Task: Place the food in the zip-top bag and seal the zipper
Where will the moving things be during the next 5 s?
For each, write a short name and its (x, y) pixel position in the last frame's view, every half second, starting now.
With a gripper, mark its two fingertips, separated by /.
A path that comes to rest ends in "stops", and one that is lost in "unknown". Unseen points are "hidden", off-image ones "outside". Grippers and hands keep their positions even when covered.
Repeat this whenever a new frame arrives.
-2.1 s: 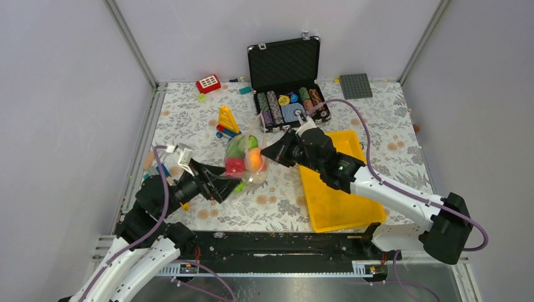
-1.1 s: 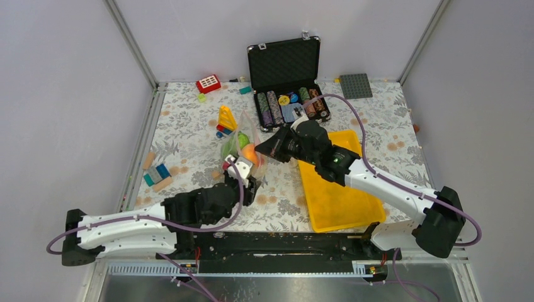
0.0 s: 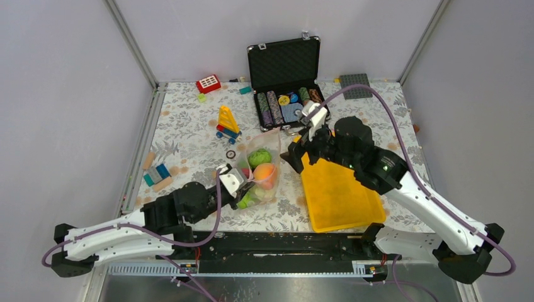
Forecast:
clear zip-top bag of toy food: (258, 171) (260, 172) (267, 167) (275, 165) (279, 165) (279, 167) (280, 169) (280, 169) (275, 169) stops
robot's left gripper: (255, 179)/(256, 180) (259, 171)/(260, 173) (255, 164)/(256, 165) (257, 157)/(258, 158) (262, 161)/(262, 163) (262, 160)/(262, 162) (260, 160)/(260, 162) (257, 159)/(257, 161) (260, 153)/(261, 154) (260, 154)/(261, 156) (252, 145)/(262, 171)
robot's right gripper: (280, 154)/(298, 132) (278, 151)/(294, 132) (301, 137)/(308, 134) (316, 151)/(324, 147) (302, 163)/(312, 137) (269, 172)/(262, 141) (264, 171)/(258, 145) (267, 159)/(265, 144) (274, 172)/(271, 154) (274, 165)/(274, 159) (274, 160)/(274, 160)

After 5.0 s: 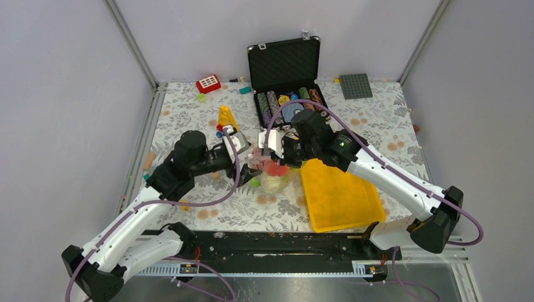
robot's left gripper: (252, 145)/(262, 171) (247, 148)/(261, 166) (257, 148)/(263, 162) (262, 156)/(262, 156) (256, 159)/(256, 159) (254, 151)/(260, 165) (261, 153)/(265, 164) (264, 156)/(265, 159) (266, 161)/(266, 162) stops
robot's right gripper: (274, 160)/(274, 160) (274, 162)/(274, 162) (272, 159)/(272, 159) (271, 158)/(271, 158) (279, 156)/(279, 156) (281, 157)/(281, 157) (280, 159)/(280, 159) (278, 160)/(278, 160) (273, 171)/(277, 149) (257, 165)/(257, 151) (252, 164)/(253, 157)

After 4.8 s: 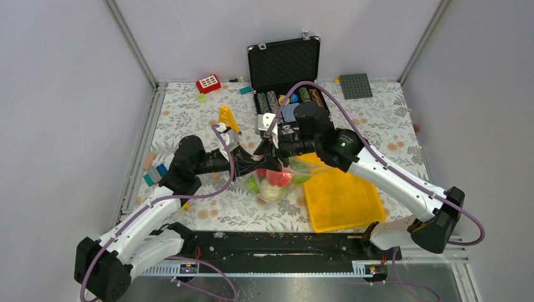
clear zip-top bag of toy food: (279, 178) (278, 178) (276, 178) (269, 174) (258, 169) (250, 165) (248, 164) (252, 168) (254, 172) (253, 179) (251, 176)
robot's left gripper: (265, 164)/(265, 164) (264, 165)/(264, 165) (260, 164)/(260, 165) (254, 159)/(254, 159) (243, 149)/(243, 150) (227, 143)/(227, 143) (223, 143)/(223, 143) (240, 155)/(240, 155) (246, 161)/(246, 161) (225, 143)/(243, 157) (209, 150)/(229, 145)
robot's right gripper: (253, 167)/(253, 155) (252, 163)/(252, 159) (254, 162)/(254, 159) (263, 161)/(264, 159) (274, 158)/(275, 155) (284, 158)/(284, 155) (291, 159)/(292, 156) (286, 173)/(290, 155) (269, 176)/(270, 166) (269, 174)/(269, 174) (258, 215)/(258, 215)

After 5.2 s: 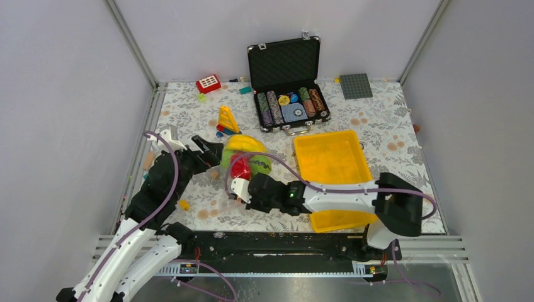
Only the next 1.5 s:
robot's right gripper: (254, 201)/(254, 201) (251, 208)/(259, 182) (318, 135)/(344, 134) (364, 142)/(388, 155)

